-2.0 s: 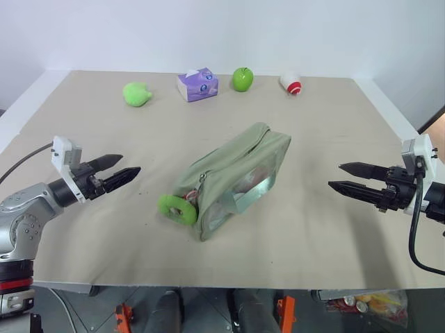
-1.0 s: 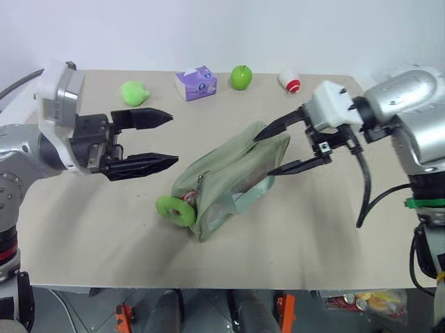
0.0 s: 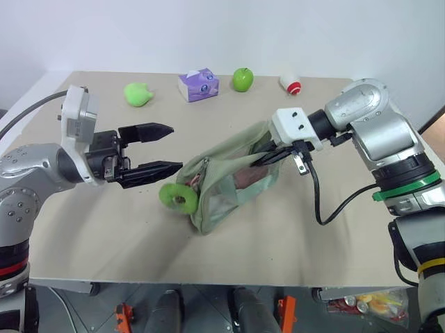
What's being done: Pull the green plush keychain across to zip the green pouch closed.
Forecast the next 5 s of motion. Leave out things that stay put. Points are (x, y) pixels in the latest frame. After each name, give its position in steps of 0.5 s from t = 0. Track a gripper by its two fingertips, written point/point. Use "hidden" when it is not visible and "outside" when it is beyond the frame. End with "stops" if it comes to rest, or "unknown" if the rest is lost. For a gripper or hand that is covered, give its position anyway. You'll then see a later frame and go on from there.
green pouch with clear window: (230, 173) (249, 150) (246, 153) (244, 155) stops
green plush ring keychain: (179, 198) (189, 140) (184, 133) (183, 134) (182, 134) (182, 134) (182, 134) (183, 133) (185, 131) (185, 132) (181, 131)
left gripper: (174, 130)/(183, 164) (174, 129)/(183, 162) (174, 126)/(185, 158) (170, 127)/(182, 156) (164, 130)/(176, 155) (155, 133)/(169, 154) (141, 138)/(156, 151) (155, 143)/(172, 149) (167, 137)/(183, 142) (178, 139)/(185, 142) (175, 133)/(176, 135)
right gripper: (250, 155)/(250, 166) (261, 136)/(258, 144) (253, 139)/(247, 155) (267, 141)/(263, 164) (301, 141)/(299, 163) (298, 141)/(294, 160) (293, 146)/(288, 153) (291, 148)/(287, 156) (291, 151)/(287, 158) stops

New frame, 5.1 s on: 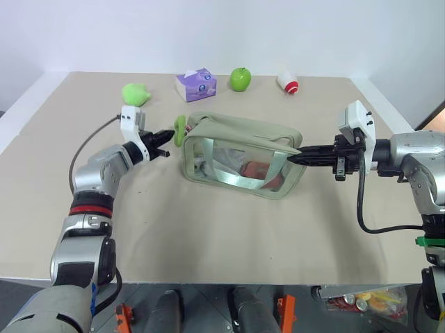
green pouch with clear window: (243, 155) (243, 155) (245, 147) (249, 146) (247, 146) (244, 146) (243, 146) (243, 146) (241, 146) (238, 148) (236, 154)
green plush ring keychain: (181, 130) (202, 103) (244, 71) (271, 88) (247, 109) (242, 107) (240, 108) (240, 108) (240, 107) (241, 110) (246, 126)
left gripper: (174, 131)/(175, 133) (200, 89)/(202, 92) (253, 46)/(254, 50) (294, 74)/(296, 77) (290, 78)/(300, 101) (221, 55)/(241, 82) (177, 120)/(189, 143) (182, 111)/(197, 129) (186, 116)/(194, 126) (189, 124)/(190, 127) (187, 141)/(187, 144)
right gripper: (291, 152)/(287, 160) (290, 151)/(286, 158) (289, 149)/(284, 157) (288, 148)/(284, 157) (285, 148)/(280, 156) (281, 149)/(276, 157) (280, 149)/(275, 157) (280, 149)/(275, 157) (280, 150)/(276, 158) (281, 150)/(277, 158) (283, 146)/(278, 156)

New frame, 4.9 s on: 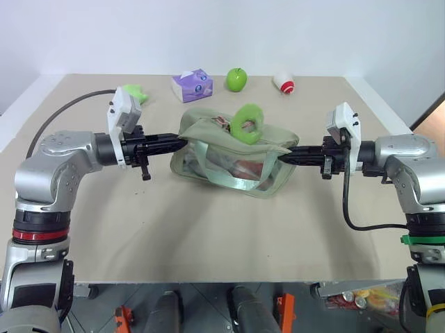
green pouch with clear window: (235, 153) (240, 159) (242, 161) stops
green plush ring keychain: (248, 124) (240, 133) (242, 136) (243, 137) (241, 137) (241, 138) (240, 138) (238, 137) (236, 136) (232, 141) (229, 153)
left gripper: (186, 139)/(187, 143) (188, 146)/(188, 149) (190, 147)/(192, 151) (192, 149)/(193, 152) stops
right gripper: (282, 150)/(277, 158) (287, 130)/(282, 148) (276, 120)/(270, 145) (265, 112)/(259, 137) (257, 124)/(257, 132) (260, 127)/(260, 137) (263, 116)/(263, 135) (252, 119)/(252, 138) (242, 123)/(241, 142) (227, 126)/(226, 141) (231, 133)/(231, 139)

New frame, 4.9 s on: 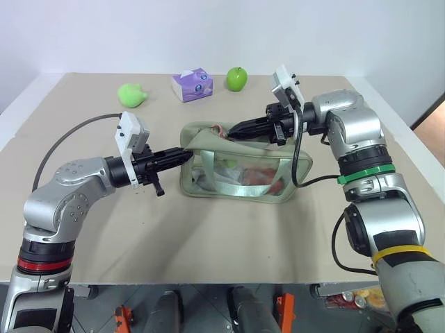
green plush ring keychain: (229, 153) (229, 153) (227, 157) (224, 155) (222, 151) (229, 135) (243, 114) (284, 105) (344, 158) (317, 190) (301, 195)
left gripper: (191, 151)/(193, 154) (192, 151)/(193, 154) (193, 152)/(194, 154) (191, 151)/(192, 153) (189, 151)/(191, 154) (189, 151)/(191, 153) (193, 148)/(195, 151) (197, 149)/(198, 152) (197, 151)/(198, 155) (196, 155)/(197, 158) (181, 149)/(189, 155)
right gripper: (228, 132)/(227, 137) (243, 137)/(246, 148) (235, 144)/(246, 166) (222, 145)/(231, 165) (217, 144)/(219, 150) (225, 130)/(225, 135) (241, 101)/(238, 112) (287, 94)/(283, 105) (344, 151)/(343, 160) (316, 189)/(314, 195) (302, 192)/(298, 201)

